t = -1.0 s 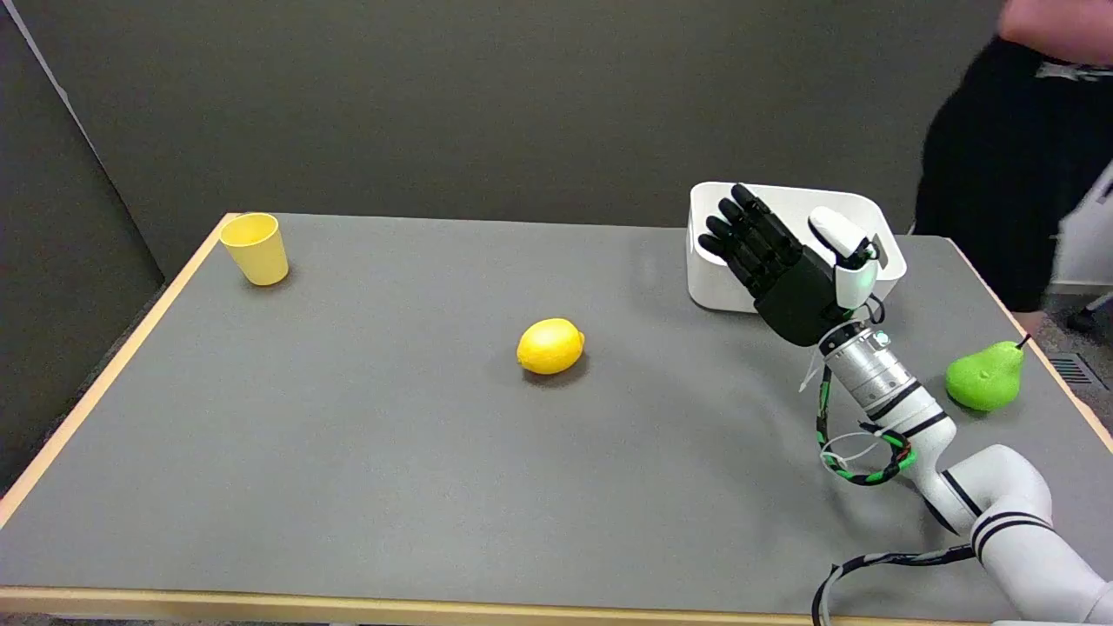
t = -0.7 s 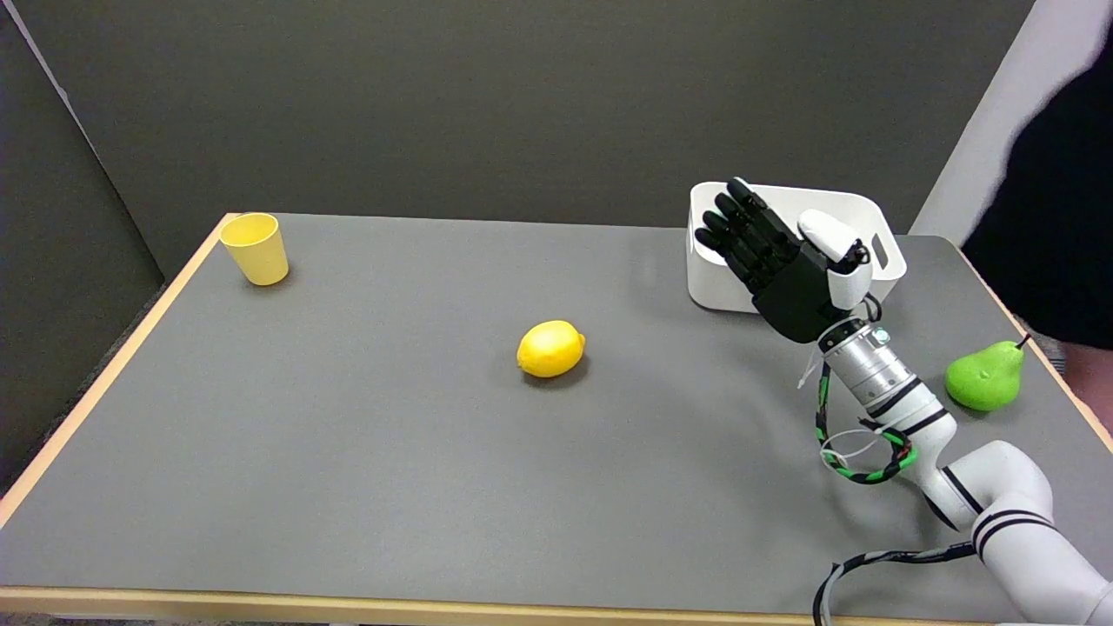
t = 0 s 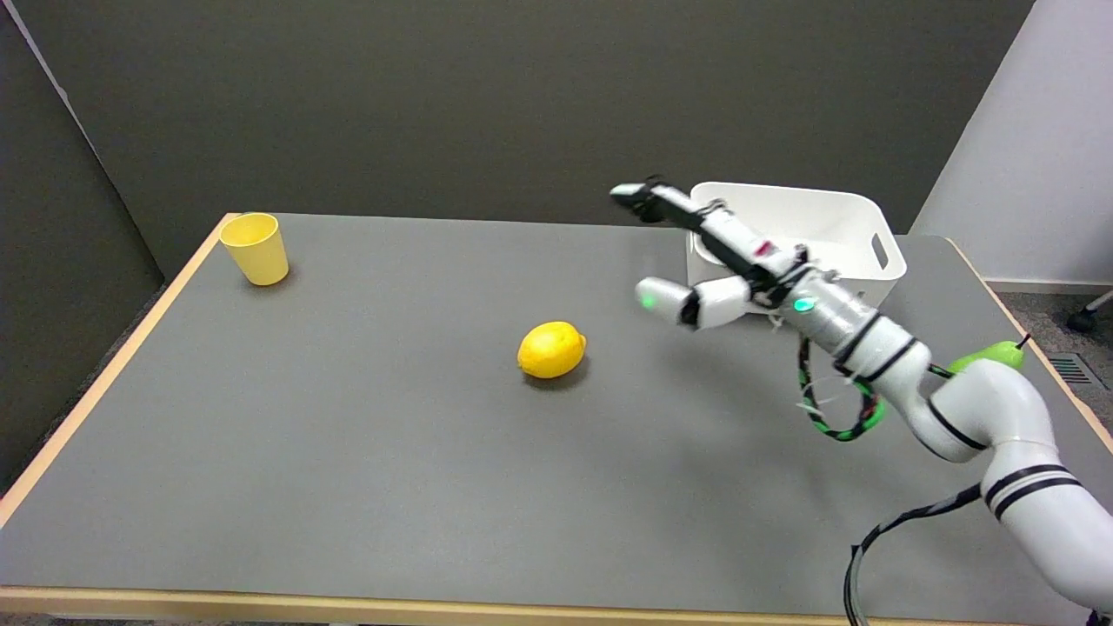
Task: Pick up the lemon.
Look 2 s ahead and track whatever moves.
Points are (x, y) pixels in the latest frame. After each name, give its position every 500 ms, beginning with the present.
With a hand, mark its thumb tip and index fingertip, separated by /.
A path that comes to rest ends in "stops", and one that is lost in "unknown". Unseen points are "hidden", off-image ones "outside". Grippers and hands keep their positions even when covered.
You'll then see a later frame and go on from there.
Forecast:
five-fingered robot hand: (642, 290)/(614, 193) (539, 360)/(506, 261) (506, 394)/(473, 304) (524, 394)/(489, 316) (548, 389)/(511, 323)

